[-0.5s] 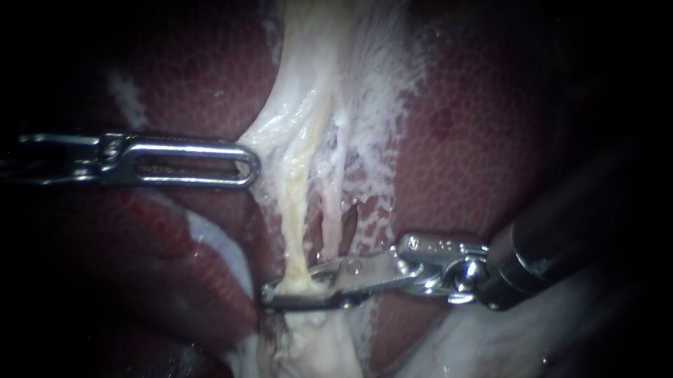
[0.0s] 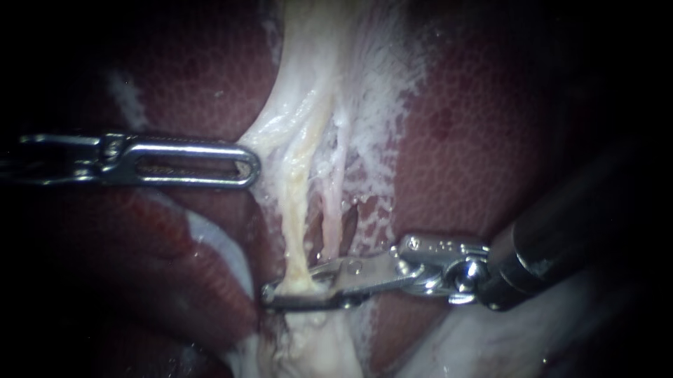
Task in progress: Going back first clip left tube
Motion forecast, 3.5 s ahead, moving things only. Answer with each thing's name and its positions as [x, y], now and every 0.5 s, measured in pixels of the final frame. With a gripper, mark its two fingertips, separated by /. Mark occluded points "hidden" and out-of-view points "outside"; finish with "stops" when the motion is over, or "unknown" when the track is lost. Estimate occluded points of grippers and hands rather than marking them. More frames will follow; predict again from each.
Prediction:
yellowish tissue tube: [294, 215] [295, 213] [296, 212] [297, 210] [297, 210] [297, 210] [300, 210] [310, 212]
left gripper: [260, 166]/[257, 172] [260, 166]/[257, 173] [260, 167]/[257, 173] [260, 167]/[257, 173] [260, 167]/[257, 174] [260, 168]/[257, 174] [264, 171]/[260, 178] [278, 182]/[275, 189]
right gripper: [265, 289]/[264, 302] [271, 280]/[274, 310] [278, 271]/[283, 318] [294, 257]/[302, 319] [348, 223]/[357, 289] [401, 189]/[412, 260] [421, 174]/[432, 248] [425, 174]/[436, 249]

